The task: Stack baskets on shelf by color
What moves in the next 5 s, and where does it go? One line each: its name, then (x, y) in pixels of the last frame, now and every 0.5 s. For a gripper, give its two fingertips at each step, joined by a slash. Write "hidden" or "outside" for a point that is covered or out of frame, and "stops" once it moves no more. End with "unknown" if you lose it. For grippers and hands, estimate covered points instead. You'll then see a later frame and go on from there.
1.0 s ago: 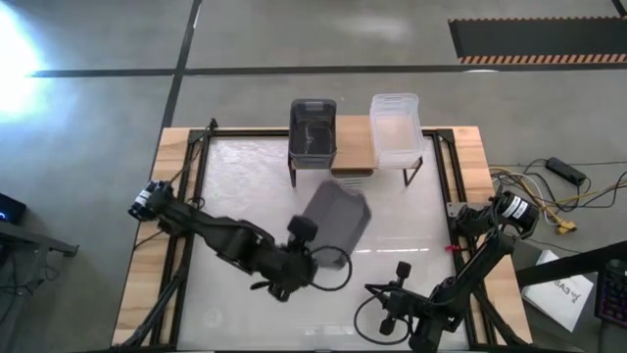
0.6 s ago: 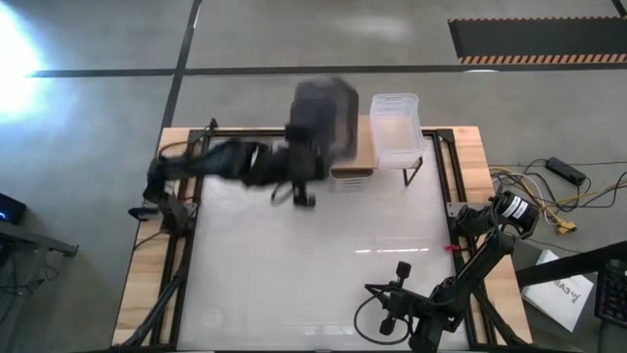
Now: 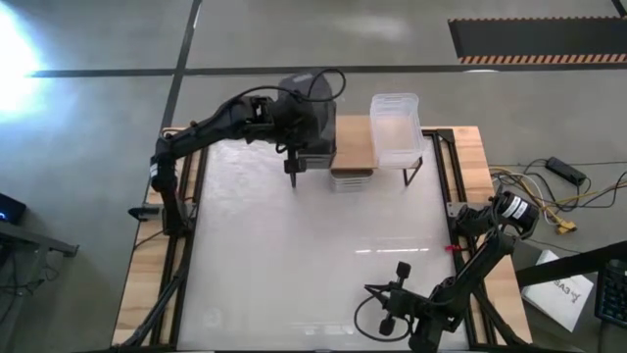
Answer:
dark gray plastic basket: (307, 111) (309, 114) (315, 120) (313, 126) stops
robot's left gripper: (309, 139)/(309, 139) (308, 141)/(308, 141) (307, 138)/(307, 145) (302, 134)/(303, 143) (287, 174)/(288, 180) (277, 208)/(277, 209) (254, 199)/(254, 200) (246, 203)/(246, 204) (249, 211)/(248, 212) stops
robot's right gripper: (365, 286)/(365, 286) (364, 287)/(364, 287) (364, 288)/(364, 288) (364, 288)/(364, 288) (361, 289)/(361, 289) (353, 250)/(353, 250) (389, 219)/(389, 219) (399, 210)/(399, 210) (395, 217)/(395, 217) stops

